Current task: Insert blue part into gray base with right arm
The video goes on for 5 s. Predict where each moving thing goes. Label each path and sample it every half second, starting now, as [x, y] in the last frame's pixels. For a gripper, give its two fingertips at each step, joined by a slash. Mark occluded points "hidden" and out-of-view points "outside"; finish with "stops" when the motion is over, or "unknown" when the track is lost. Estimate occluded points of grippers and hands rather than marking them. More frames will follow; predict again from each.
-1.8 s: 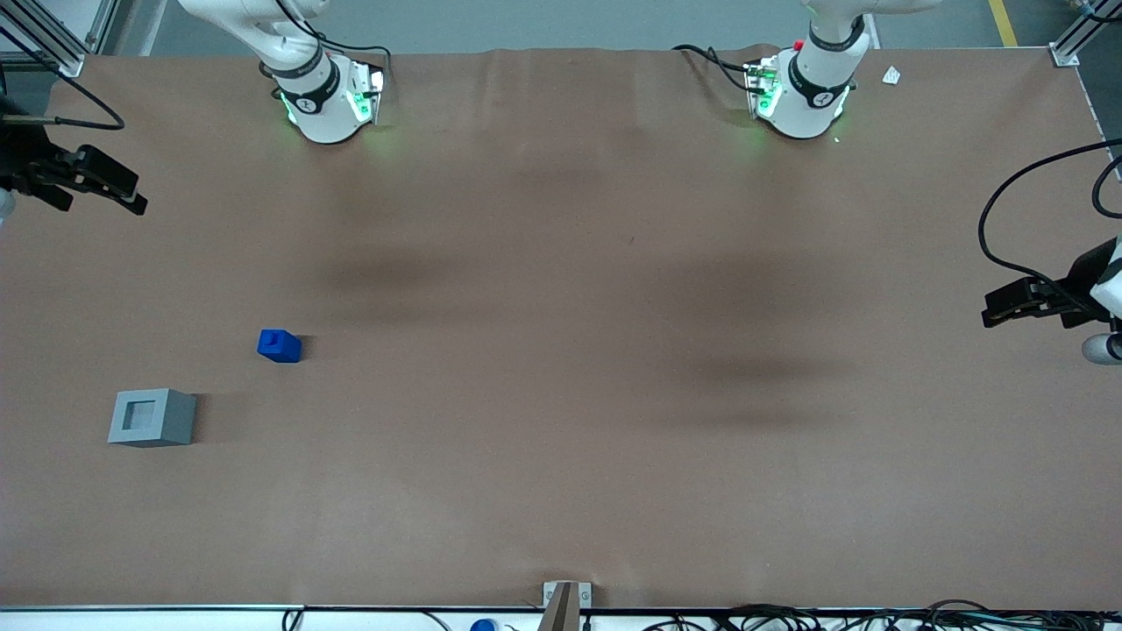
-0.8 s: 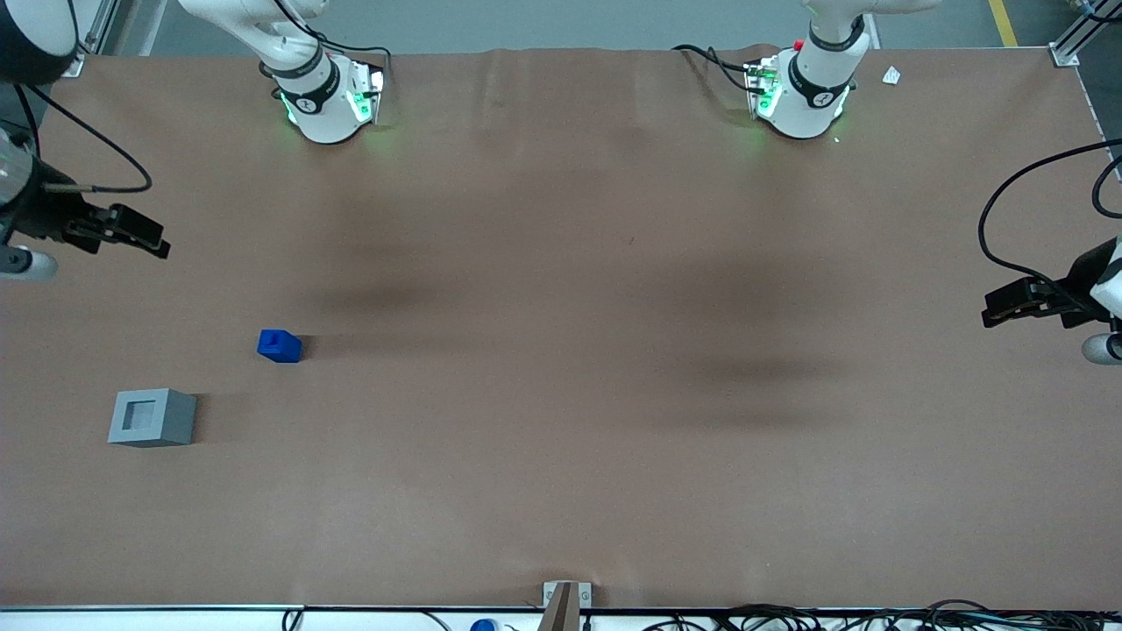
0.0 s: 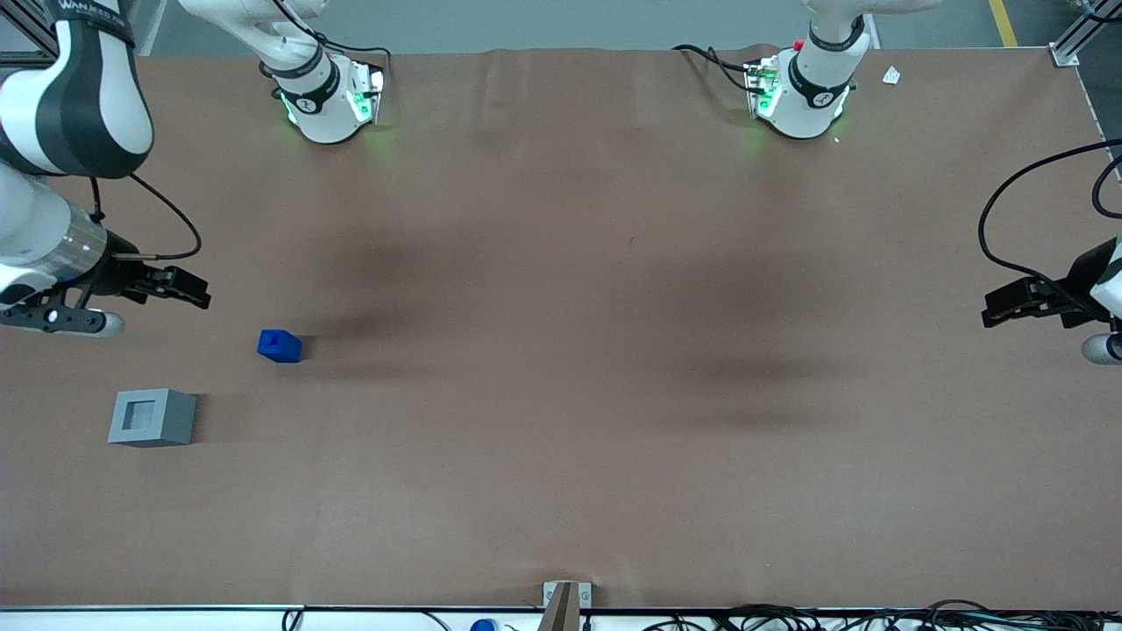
blue part: [279, 345] [279, 345] [279, 345] [279, 345] [279, 345] [282, 347] [280, 350] [219, 348] [170, 357] [126, 368] [95, 381]
gripper: [149, 299]/[206, 303] [163, 315]/[218, 319] [187, 334]/[238, 338] [221, 344]/[267, 348] [248, 346]/[288, 349] [266, 343]/[300, 343] [271, 343]/[295, 343] [203, 339]/[230, 339] [132, 348]/[162, 349] [79, 357]/[110, 358] [77, 376]/[107, 378]

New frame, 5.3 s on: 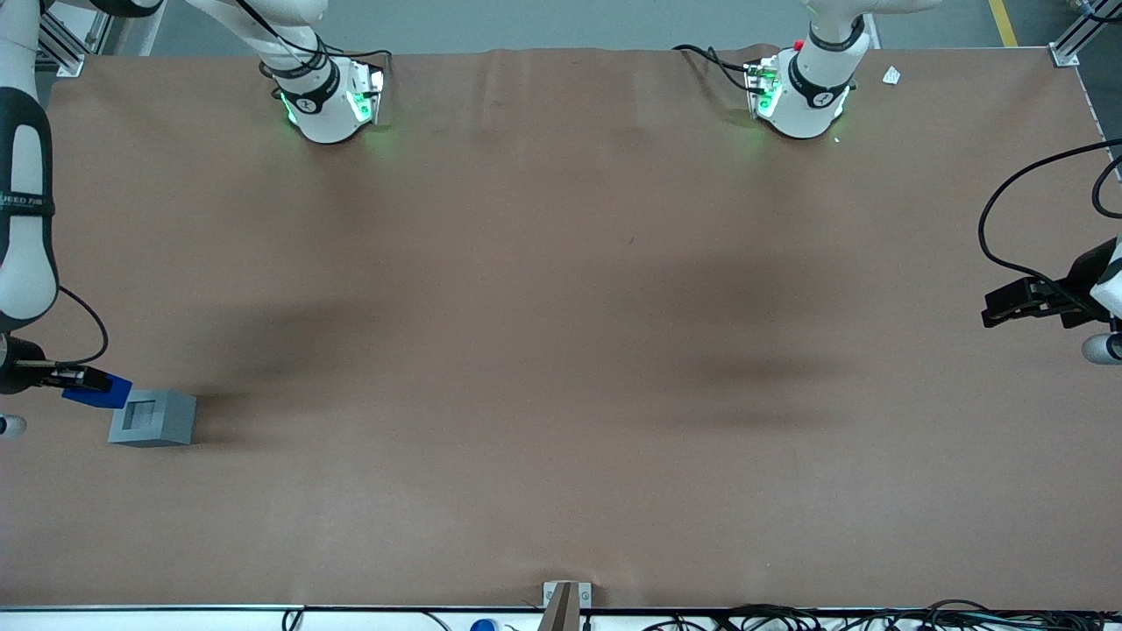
blue part: [96, 389] [112, 403] [114, 412] [119, 411] stops
gripper: [81, 384]/[110, 387] [98, 399]/[125, 401] [97, 408]/[125, 408] [102, 408]/[130, 406] stops

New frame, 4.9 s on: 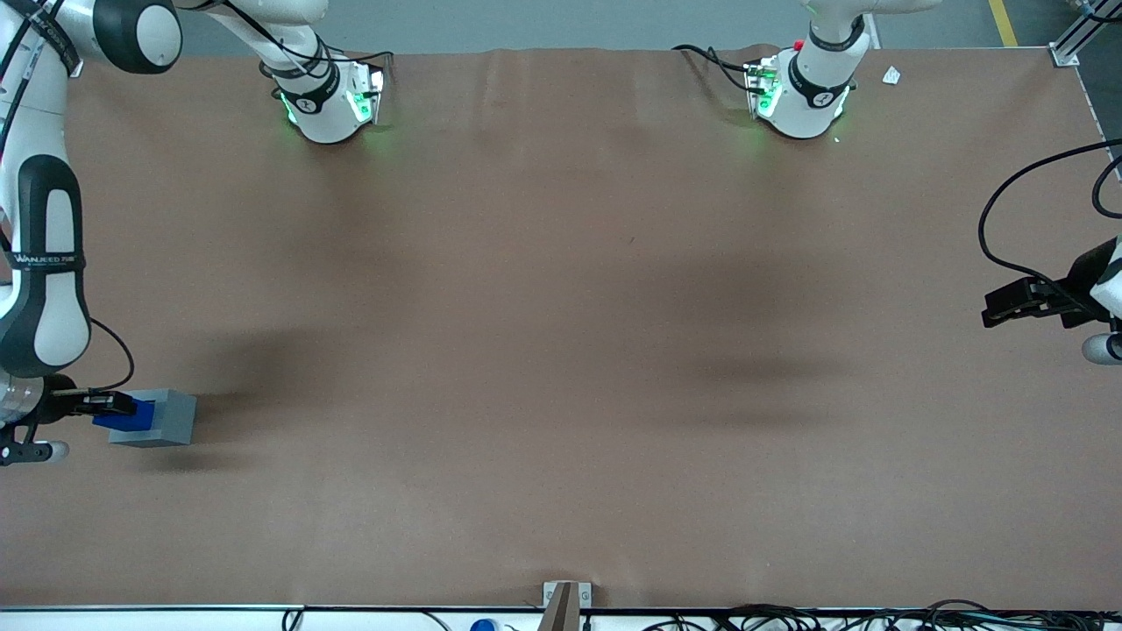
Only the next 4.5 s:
gripper: [107, 411]/[134, 410] [105, 410]/[133, 409] [105, 410]/[133, 409] [117, 402]/[144, 401] [117, 402]/[145, 401] [95, 403]/[145, 402] [66, 379]/[123, 378] [58, 325]/[120, 326] [62, 258]/[128, 258] [80, 214]/[147, 213]

